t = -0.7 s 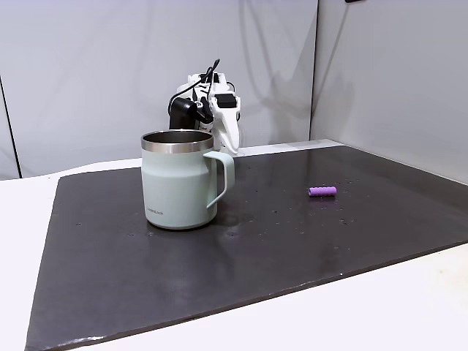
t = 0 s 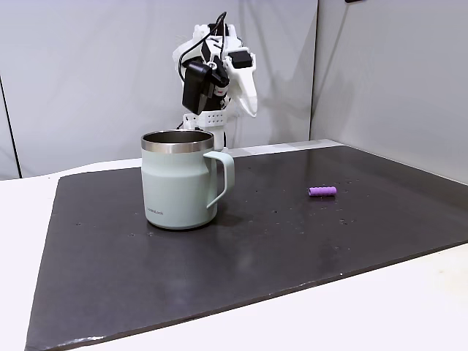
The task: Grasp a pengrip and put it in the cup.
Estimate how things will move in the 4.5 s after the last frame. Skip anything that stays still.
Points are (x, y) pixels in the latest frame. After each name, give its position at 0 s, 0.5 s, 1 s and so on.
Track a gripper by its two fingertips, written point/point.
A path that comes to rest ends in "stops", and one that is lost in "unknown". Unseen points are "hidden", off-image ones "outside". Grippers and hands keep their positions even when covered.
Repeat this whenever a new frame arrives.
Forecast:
purple pen grip: (322, 192) (322, 192) (322, 192) (322, 192) (322, 192) (317, 185) (298, 126) (228, 91) (187, 74) hidden
white robot gripper: (254, 116)/(251, 115) (290, 133)/(282, 133) (319, 151)/(307, 151) (322, 171)/(312, 169) (325, 192)/(316, 186) (318, 188)/(314, 185) (300, 128)/(296, 126) (228, 93)/(227, 91) (187, 76)/(187, 74) (174, 56)/(180, 82)

